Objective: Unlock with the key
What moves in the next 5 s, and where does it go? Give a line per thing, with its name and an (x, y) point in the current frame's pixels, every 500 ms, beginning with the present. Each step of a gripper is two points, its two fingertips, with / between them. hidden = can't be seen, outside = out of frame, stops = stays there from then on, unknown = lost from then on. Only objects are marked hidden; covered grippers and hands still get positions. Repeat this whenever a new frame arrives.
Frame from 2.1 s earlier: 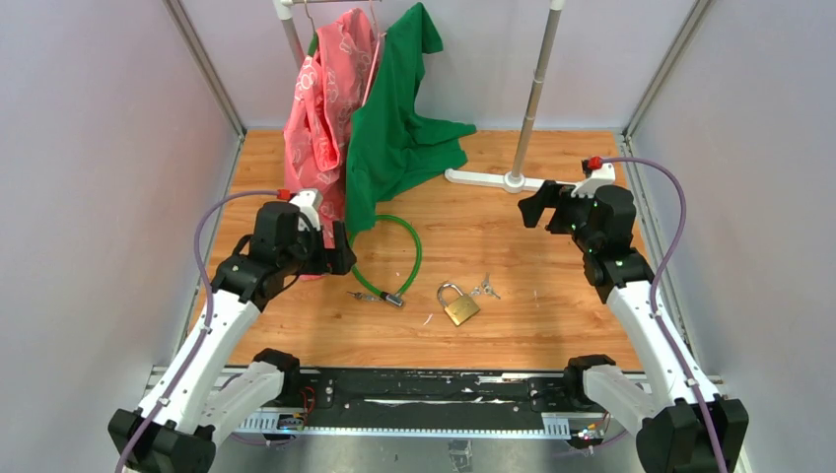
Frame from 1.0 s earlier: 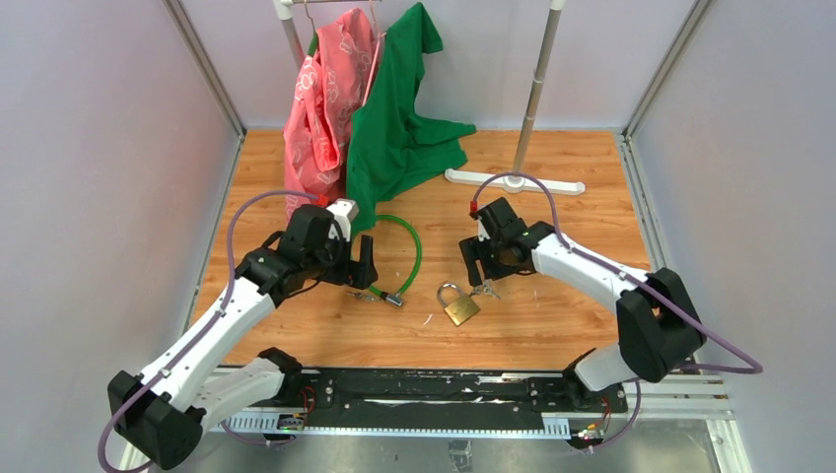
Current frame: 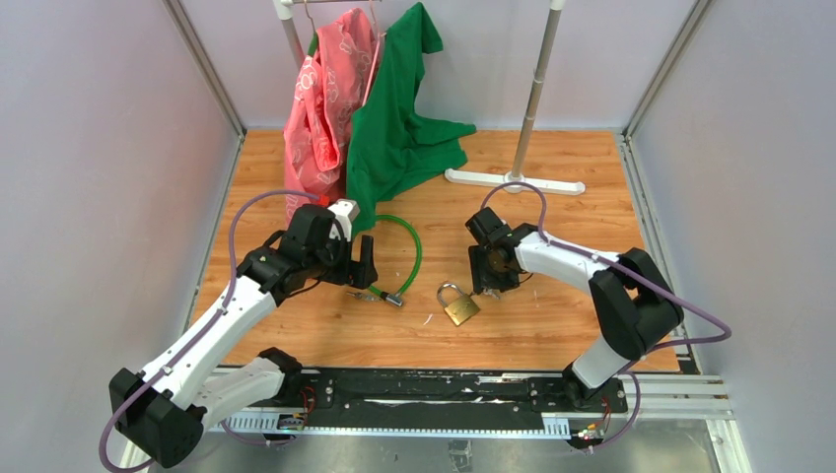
silver keys on a ring: (487, 290) (483, 289) (479, 287) (478, 286) (478, 288) (477, 293) (477, 293) (476, 292) (475, 288) (469, 282) (458, 273)
robot's left gripper: (344, 269)/(377, 276) (344, 269)/(377, 276) (345, 269)/(377, 276) (344, 269)/(376, 276) (345, 269)/(376, 276) (347, 266)/(378, 273) (354, 267)/(384, 275) (353, 266)/(383, 274) (353, 265)/(384, 274) (383, 255)/(409, 264) (419, 259)/(438, 273)
robot's right gripper: (479, 291)/(500, 289) (478, 284)/(494, 284) (477, 277)/(493, 277) (480, 277)/(489, 278) (479, 278)/(483, 278) (473, 281)/(473, 281) (469, 286)/(481, 285) (475, 290)/(479, 290) (474, 287)/(474, 287) (471, 278)/(471, 278) (459, 267)/(459, 267)

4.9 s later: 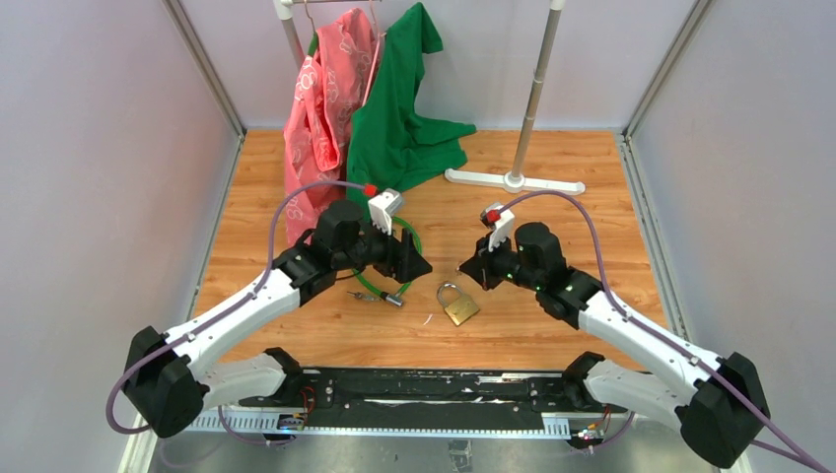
silver keys on a ring: (460, 270) (452, 283) (453, 294) (456, 302) (457, 298) (450, 285) (443, 280) stops
robot's left gripper: (412, 256)/(432, 268) (436, 275)/(443, 289) (452, 292)/(454, 308) (459, 308)/(459, 308) (455, 305)/(455, 305) (443, 285)/(443, 285) (434, 286)/(434, 286) (437, 289)/(437, 289) (442, 290)/(442, 290) stops
robot's right gripper: (461, 266)/(461, 266) (457, 279)/(457, 279) (457, 293)/(457, 293) (459, 300)/(459, 300) (463, 298)/(463, 298) (458, 308)/(469, 288) (454, 307)/(464, 280) (445, 300)/(452, 274) (442, 296)/(442, 275) (441, 290)/(440, 284) (442, 288)/(442, 288)

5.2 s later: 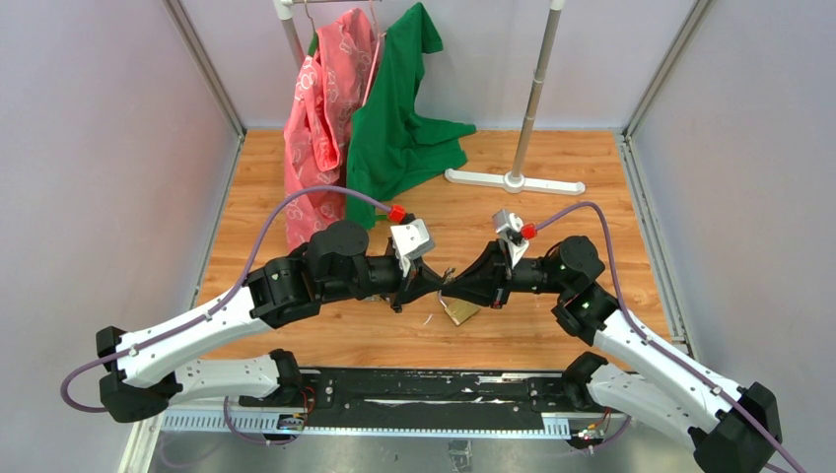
silver keys on a ring: (447, 277) (446, 276) (446, 276) (460, 290) (474, 317) (470, 336) (470, 338) hidden hidden (466, 297) (447, 288)
robot's left gripper: (444, 285)/(444, 285) (444, 285)/(444, 285) (438, 285)/(438, 285) (413, 280)/(431, 308) (438, 291)/(454, 322) (470, 318)/(468, 345) (474, 331)/(471, 346) (474, 334)/(474, 334) (470, 317)/(470, 317) (462, 295)/(462, 295) (435, 270)/(435, 270)
robot's right gripper: (442, 290)/(441, 288) (441, 292)/(440, 289) (443, 288)/(443, 288) (461, 292)/(461, 292) (483, 326)/(483, 326) (475, 351)/(475, 351) (475, 346)/(475, 346) (476, 342)/(476, 342) (475, 328)/(479, 316) (477, 311)/(490, 284) (474, 278)/(501, 257)

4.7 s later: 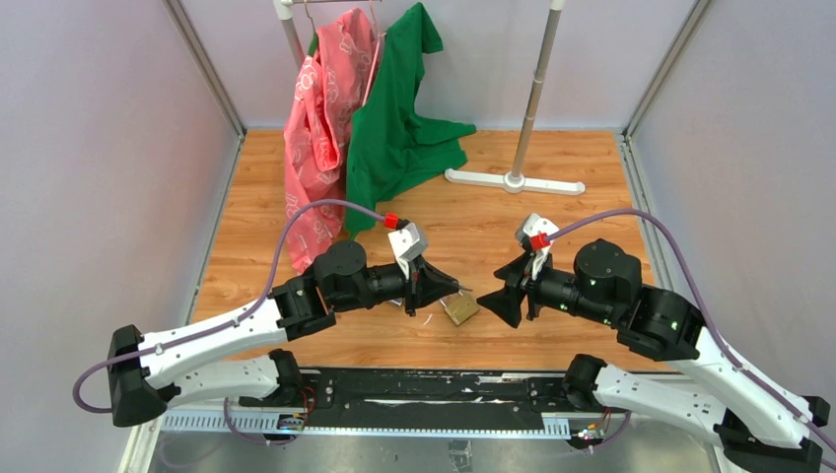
silver keys on a ring: (464, 290) (437, 287) (410, 283) (389, 281) (390, 281) (394, 282) (399, 284) (398, 284) (396, 284) (390, 291) (388, 295)
robot's left gripper: (458, 286)/(458, 286) (415, 270)/(415, 270) (385, 278)/(385, 278) (385, 279)/(385, 279) (386, 280)/(386, 280) (390, 280)/(390, 280) (396, 283)/(396, 283) (396, 283)/(396, 283) (394, 283)/(394, 283) (385, 289)/(385, 289) (382, 293)/(382, 293)
robot's right gripper: (477, 297)/(492, 273) (474, 275)/(505, 257) (463, 304)/(494, 286) (455, 298)/(484, 277) (453, 291)/(481, 273) (456, 286)/(483, 273) (471, 288)/(498, 280) (478, 296)/(506, 288) (462, 303)/(487, 289) (447, 307)/(467, 295) (451, 320)/(473, 307)

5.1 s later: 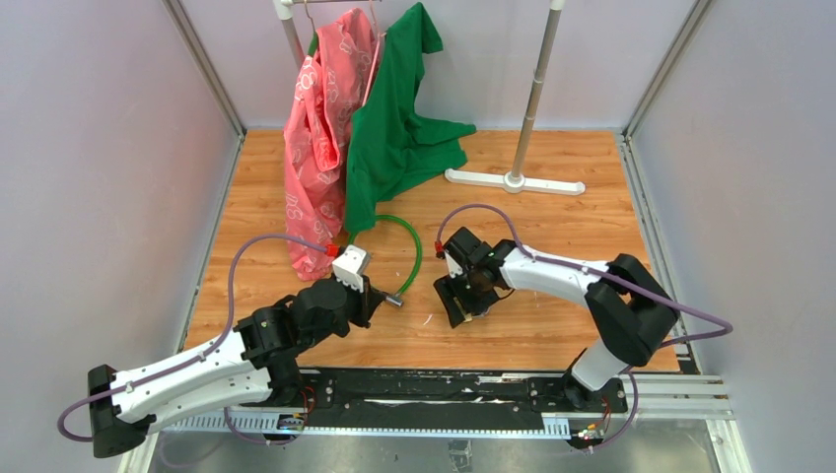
brass padlock: (468, 308) hidden (466, 316) (466, 316) (466, 316) (457, 325) (449, 320) (432, 309) (433, 311) (435, 313) (432, 293)
silver keys on a ring: (388, 295) (388, 295) (386, 295) (385, 295) (387, 294) (388, 294) (388, 294) (388, 295) (386, 289) (383, 282) (373, 269)
robot's left gripper: (382, 294)/(382, 294) (382, 294)/(382, 294) (381, 293)/(381, 293) (378, 292)/(378, 292) (381, 291)/(381, 291) (382, 292)/(382, 292) (383, 293)/(383, 293) (384, 292)/(384, 292) (385, 290)/(385, 290) (380, 285)/(380, 285) (369, 265)/(369, 265)
robot's right gripper: (452, 325)/(474, 313) (447, 341)/(468, 333) (443, 301)/(464, 290) (444, 313)/(468, 300) (446, 322)/(471, 301) (440, 331)/(461, 306) (430, 321)/(449, 302) (411, 311)/(432, 288) (413, 315)/(429, 294) (416, 315)/(431, 295) (424, 298)/(438, 273)

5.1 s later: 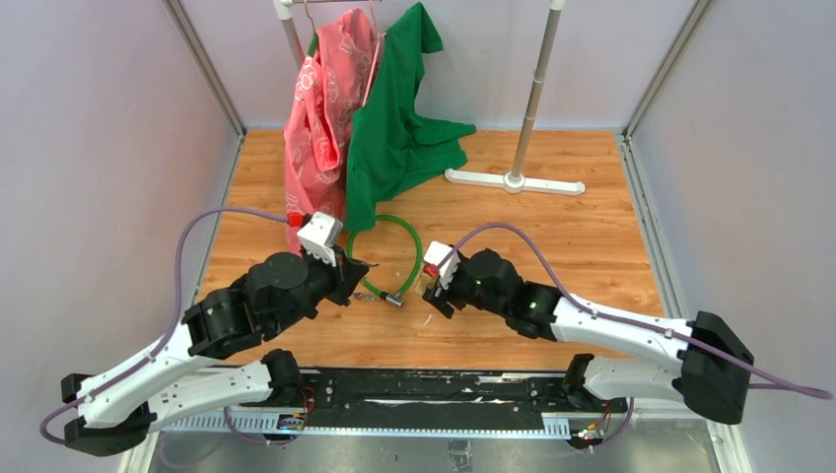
brass padlock: (431, 287) (427, 277) (416, 273) (411, 268) stops
robot's left gripper: (367, 265)/(367, 265) (363, 257)/(363, 257) (360, 254)/(360, 254) (373, 263)/(373, 263) (381, 266)/(381, 266) (378, 262)/(378, 262) (374, 259)/(374, 259) (377, 260)/(377, 260) (381, 261)/(381, 261) (384, 263)/(384, 263) (388, 266)/(388, 266)
robot's right gripper: (423, 294)/(437, 268) (416, 287)/(425, 256) (406, 290)/(411, 257) (400, 286)/(404, 251) (398, 275)/(405, 241) (399, 273)/(406, 239) (399, 274)/(405, 240) (397, 276)/(404, 242) (397, 276)/(403, 243) stops

